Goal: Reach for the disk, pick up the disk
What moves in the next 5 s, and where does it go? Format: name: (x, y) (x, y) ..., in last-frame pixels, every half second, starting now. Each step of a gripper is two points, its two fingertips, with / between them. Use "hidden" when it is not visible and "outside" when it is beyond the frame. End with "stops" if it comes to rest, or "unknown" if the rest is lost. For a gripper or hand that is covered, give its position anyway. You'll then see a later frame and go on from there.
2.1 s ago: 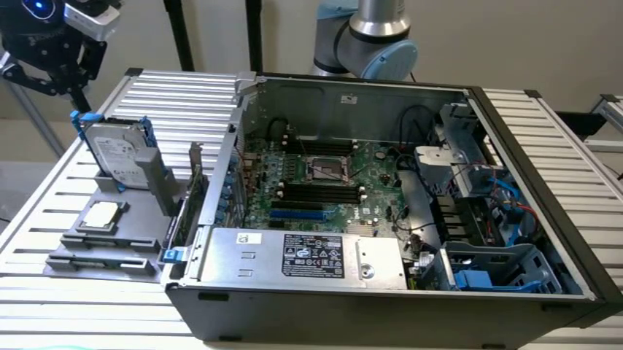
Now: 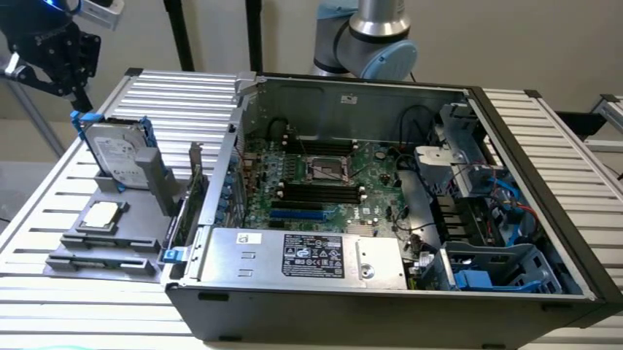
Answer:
black two-finger gripper: (83, 113)/(88, 110) (84, 112)/(89, 109) (84, 112)/(90, 108) (83, 114)/(92, 106) (82, 115)/(94, 104) (81, 116)/(96, 102) (81, 121)/(98, 103) (82, 125)/(100, 105) (84, 130)/(102, 110) (86, 134)/(104, 115) (89, 138)/(106, 120)

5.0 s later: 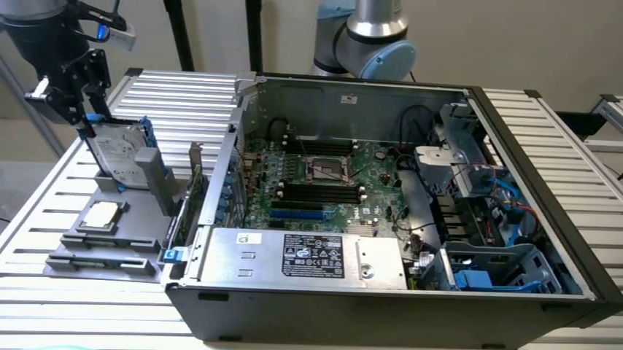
black two-finger gripper: (89, 138)/(106, 120) (92, 142)/(108, 124) (94, 144)/(109, 127) (94, 144)/(108, 128) (95, 143)/(107, 129) (96, 143)/(107, 130) (96, 143)/(106, 132) (96, 144)/(105, 133) stops

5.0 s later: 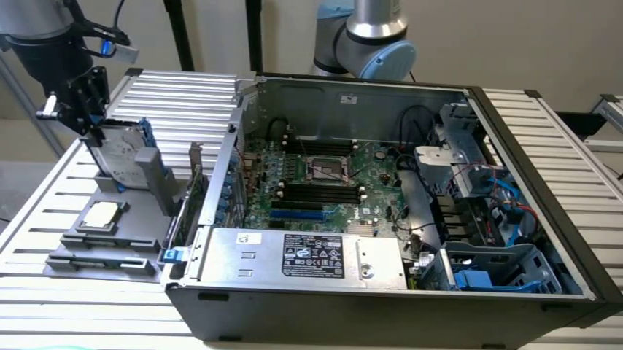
hard disk in blue caddy: (123, 156) (122, 156) (121, 157) (121, 157) (121, 157) (121, 157) (121, 157) (119, 151) (116, 142) (115, 130) (113, 119)
black two-finger gripper: (96, 146)/(103, 137) (96, 147)/(102, 138) (95, 147)/(101, 139) (94, 148)/(100, 140) (94, 148)/(100, 140) (94, 148)/(100, 140) (94, 148)/(100, 140) (91, 140)/(97, 133) (86, 131)/(93, 123) (81, 119)/(88, 111) (77, 107)/(84, 99)

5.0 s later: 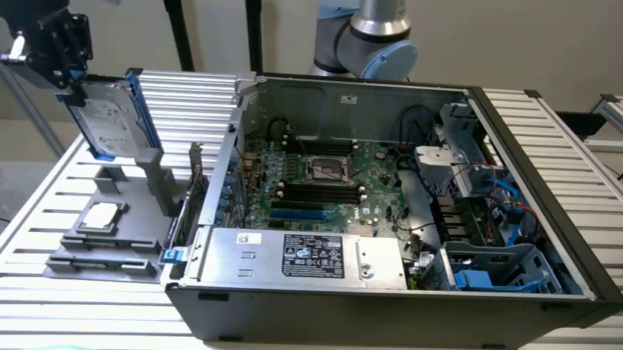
hard disk in blue caddy: (113, 119) (118, 106) (124, 93) (131, 79) (140, 64) (151, 52) (164, 43) (181, 46) (199, 49) (216, 53) (234, 57)
black two-finger gripper: (77, 107)/(84, 99) (82, 92)/(88, 85) (87, 78)/(92, 71) (94, 62)/(100, 55) (103, 46)/(108, 40) (115, 32)/(120, 26) (129, 22)/(133, 16) (148, 25)/(151, 18) (166, 28)/(169, 21) (184, 33)/(186, 26) (202, 38)/(204, 30)

